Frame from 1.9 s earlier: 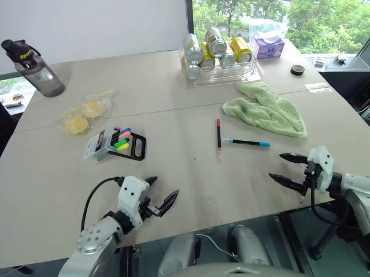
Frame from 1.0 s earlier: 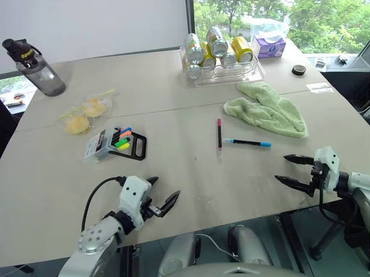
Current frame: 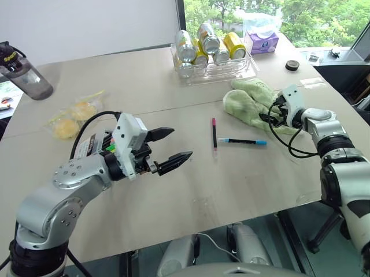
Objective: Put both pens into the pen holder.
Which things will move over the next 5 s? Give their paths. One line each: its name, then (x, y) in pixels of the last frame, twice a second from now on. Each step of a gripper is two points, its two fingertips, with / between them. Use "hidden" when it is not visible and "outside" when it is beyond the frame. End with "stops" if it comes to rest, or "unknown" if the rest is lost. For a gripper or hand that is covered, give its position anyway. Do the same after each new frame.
green towel: (258, 107) (272, 102) (311, 91) (317, 106) (321, 115) stops
black pen with blue cap: (243, 141) (242, 141) (240, 141) (241, 141) (243, 141) (245, 140) (241, 130) (227, 117) (213, 104) (213, 109) (184, 113)
left gripper: (175, 130)/(193, 152) (173, 122)/(193, 143) (180, 120)/(199, 140) (182, 129)/(197, 152) (180, 134)/(194, 159) (179, 139)/(193, 164) (187, 125)/(201, 147) (197, 111)/(206, 121) (208, 96)/(212, 96) (210, 104)/(215, 104) (188, 104)/(193, 107)
right gripper: (272, 107)/(259, 114) (286, 100)/(280, 103) (316, 90)/(312, 93) (277, 104)/(269, 114) (253, 125)/(247, 136) (250, 138)/(248, 144) (245, 132)/(244, 135) (233, 122)/(231, 126) (221, 112)/(219, 117) (232, 118)/(228, 132) (249, 112)/(245, 129)

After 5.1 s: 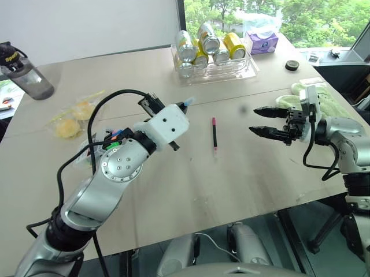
black pen with blue cap: (176, 114) (154, 119) (132, 125) (129, 124) (124, 128) (113, 137) (108, 138) (100, 141) (97, 142) stops
black pen with pink cap: (215, 137) (215, 137) (215, 137) (215, 137) (215, 137) (215, 137) (215, 137) (215, 137) (215, 137) (216, 136) (214, 128)
left gripper: (182, 103)/(187, 107) (162, 110)/(167, 113) (143, 116)/(147, 119) (138, 115)/(143, 119) (133, 119)/(138, 122) (121, 130)/(126, 134) (118, 130)/(128, 135) (128, 122)/(155, 137) (149, 151)/(170, 173) (151, 157)/(168, 181) (161, 138)/(182, 150)
right gripper: (253, 110)/(249, 128) (244, 110)/(243, 128) (235, 109)/(238, 129) (237, 104)/(238, 123) (238, 102)/(238, 121) (235, 102)/(236, 121) (234, 102)/(234, 122) (229, 110)/(228, 129) (218, 132)/(207, 142) (215, 133)/(209, 138) (214, 126)/(212, 129)

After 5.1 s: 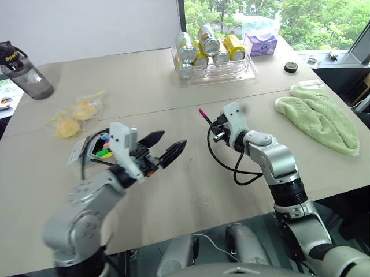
black pen with pink cap: (213, 126) (189, 122) (179, 128) (166, 125) (140, 125) (123, 131) (116, 136) (107, 141) hidden (98, 148) (98, 148)
left gripper: (165, 132)/(187, 140) (174, 122)/(189, 119) (181, 118)/(191, 116) (171, 111)/(177, 113) (148, 111)/(154, 116) (131, 118)/(138, 121) (124, 122)/(131, 126) (110, 123)/(127, 135) (105, 116)/(138, 137) (123, 119)/(154, 137) (160, 171)/(181, 185)
right gripper: (214, 124)/(212, 127) (192, 123)/(190, 127) (186, 129)/(182, 137) (205, 122)/(201, 134) (233, 109)/(231, 119) (231, 104)/(232, 114) (231, 102)/(231, 113) (231, 102)/(231, 113) (233, 106)/(233, 117) (240, 121)/(239, 131) (262, 152)/(259, 161)

